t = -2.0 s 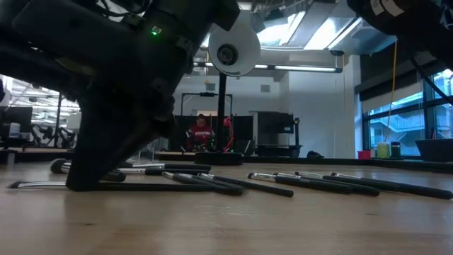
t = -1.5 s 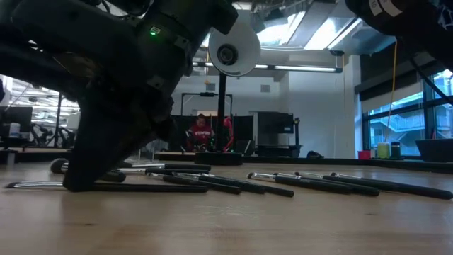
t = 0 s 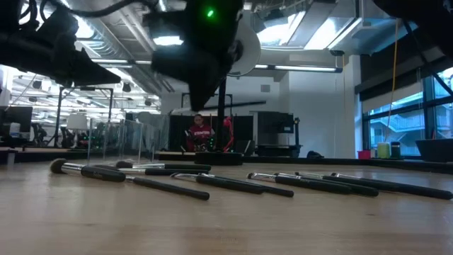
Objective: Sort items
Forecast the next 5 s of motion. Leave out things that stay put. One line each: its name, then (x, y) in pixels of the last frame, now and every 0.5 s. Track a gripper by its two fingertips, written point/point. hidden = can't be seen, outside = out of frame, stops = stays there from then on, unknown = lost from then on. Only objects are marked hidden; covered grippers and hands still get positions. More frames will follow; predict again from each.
thin black brush with long silver ferrule: (218, 107) (221, 124) (178, 101) (164, 100) (150, 100) (138, 107) (137, 134) stops
robot's left gripper: (120, 80)/(120, 80) (120, 79)/(120, 79) (120, 79)/(120, 79) (120, 80)/(120, 80) (119, 83)/(119, 83) (119, 84)/(119, 84) (118, 89)/(118, 89) (117, 91)/(117, 90) (119, 84)/(119, 83) stops
robot's right gripper: (196, 109)/(197, 108) (227, 125)/(229, 124) (167, 94)/(169, 95) (153, 75)/(155, 75) (137, 69)/(139, 70) (133, 89)/(136, 90) (135, 104)/(145, 104) (141, 97)/(148, 97) (186, 118)/(188, 117) (164, 127)/(168, 128) (162, 153)/(165, 153)

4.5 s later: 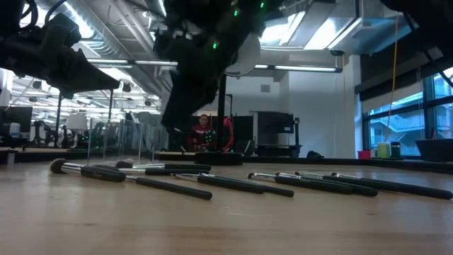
thick black round-headed makeup brush: (163, 167) (163, 167) (163, 167) (166, 167) (175, 158) (176, 127) (156, 85) (124, 43) (137, 38) (148, 38) (148, 38)
robot's left gripper: (119, 85)/(119, 85) (118, 87)/(118, 86) (118, 87)/(118, 87) (118, 87)/(118, 87) (115, 97)/(115, 97) (113, 99)/(113, 99) (112, 100)/(112, 100) (111, 100)/(110, 99) (117, 83)/(117, 83) (133, 60)/(131, 53) (140, 49)/(138, 37)
robot's right gripper: (164, 127)/(168, 128) (162, 153)/(165, 153) (173, 170)/(175, 168) (177, 171)/(178, 171) (194, 166)/(195, 166) (195, 133)/(196, 134) (165, 83)/(167, 86) (127, 36)/(130, 40) (142, 57)/(144, 61) (149, 41)/(152, 46) (149, 46)/(152, 50)

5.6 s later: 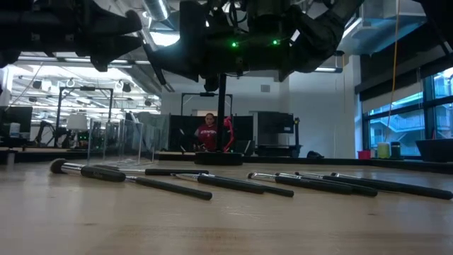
thick black round-headed makeup brush: (147, 48) (147, 50) (148, 48) (149, 50) (147, 65) (142, 86) (137, 107) (130, 123) (127, 131) (130, 137) (130, 137)
robot's left gripper: (144, 41)/(142, 27) (144, 32)/(142, 24) (147, 37)/(146, 30) (149, 33)/(148, 30) (148, 55)/(149, 53) (139, 78)/(141, 77) (136, 101)/(139, 99) (134, 105)/(139, 101) (129, 93)/(138, 90) (121, 86)/(130, 85) (122, 72)/(130, 70)
robot's right gripper: (149, 56)/(152, 59) (149, 59)/(152, 62) (149, 56)/(152, 60) (149, 57)/(152, 61) (155, 87)/(162, 92) (159, 109)/(172, 118) (158, 110)/(170, 119) (150, 103)/(158, 117) (156, 111)/(165, 117) (151, 106)/(161, 113) (105, 113)/(126, 123)

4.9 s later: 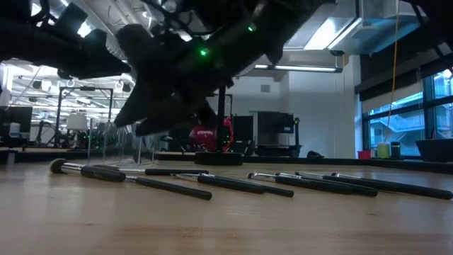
thick black round-headed makeup brush: (88, 171) (88, 171) (84, 171) (86, 171) (94, 171) (103, 161) (143, 110) (195, 71) (181, 38) (174, 34) (174, 38)
slim black makeup brush: (168, 186) (168, 186) (169, 186) (183, 186) (189, 186) (180, 186) (176, 187) (161, 189) (143, 190) (143, 190) (155, 189)
robot's left gripper: (122, 72)/(130, 69) (123, 74)/(131, 71) (123, 75)/(131, 72) (123, 78)/(130, 76) (118, 75)/(126, 73) (116, 72)/(123, 70) (112, 68)/(118, 65) (111, 65)/(117, 62) (113, 66)/(119, 62) (135, 48)/(130, 38) (146, 36)/(139, 22)
robot's right gripper: (115, 119)/(134, 129) (75, 155)/(103, 157) (85, 187)/(105, 184) (96, 181)/(105, 179) (116, 178)/(120, 176) (117, 176)/(121, 175) (148, 116)/(152, 115) (219, 93)/(222, 91) (197, 88)/(200, 89) (180, 52)/(182, 55) (178, 49)/(180, 53)

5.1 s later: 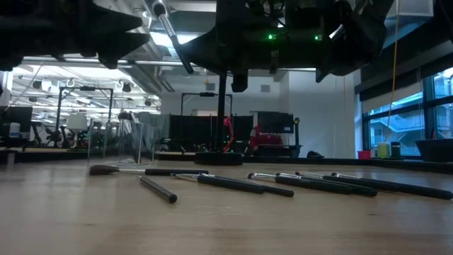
thin black brush with long silver ferrule: (137, 135) (137, 135) (137, 135) (137, 135) (137, 135) (131, 136) (128, 136) (126, 136) stops
thick black round-headed makeup brush: (130, 137) (130, 137) (130, 137) (130, 137) (130, 137) (126, 137) (122, 137) (120, 137) stops
thick black round-headed makeup brush: (174, 38) (174, 43) (168, 55) (163, 68) (157, 80) (140, 96) (136, 94) (129, 93) (116, 97) (111, 106) (114, 122)
clear acrylic organizer: (123, 142) (123, 142) (123, 142) (123, 142) (123, 142) (119, 142) (117, 142) (114, 143) (112, 143) stops
robot's left gripper: (150, 37)/(143, 23) (175, 34)/(171, 21) (173, 29)/(171, 23) (173, 30)/(172, 26) (159, 64)/(161, 63) (139, 82)/(141, 80) (141, 82)/(143, 80) (126, 82)/(127, 80) (125, 76)/(127, 73) (110, 90)/(112, 88) (114, 98)/(118, 95)
robot's right gripper: (178, 50)/(180, 53) (178, 54)/(180, 57) (178, 60)/(180, 63) (178, 57)/(181, 62) (181, 98)/(187, 109) (178, 93)/(183, 107) (175, 88)/(180, 102) (171, 90)/(176, 104) (170, 89)/(175, 103) (170, 89)/(175, 102) (157, 48)/(156, 62)

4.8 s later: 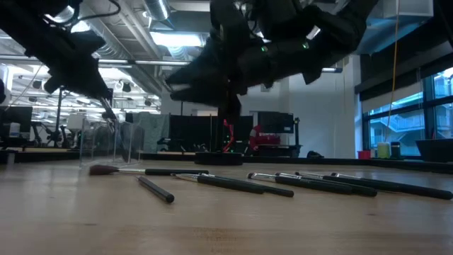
thick black round-headed makeup brush: (112, 117) (118, 130) stops
long brush with tapered reddish bristles: (149, 171) (149, 171) (149, 171) (149, 171) (149, 171) (149, 171) (149, 171) (148, 171) (153, 171) (174, 167) (207, 136)
robot's left gripper: (108, 100)/(111, 99) (120, 91)/(127, 85) (115, 70)/(112, 61) (115, 108)/(116, 107) (110, 94)/(114, 96) (119, 74)/(123, 75) (131, 56)/(135, 56) (134, 65)/(139, 65) (134, 67)/(140, 67) (135, 68)/(140, 68) (131, 77)/(136, 76)
robot's right gripper: (167, 81)/(171, 95) (155, 77)/(159, 86) (185, 123)/(191, 123) (182, 120)/(189, 120) (181, 119)/(188, 119) (170, 118)/(174, 121) (160, 151)/(165, 151) (154, 159)/(158, 161) (161, 183)/(165, 182) (181, 190)/(182, 189) (217, 141)/(218, 141)

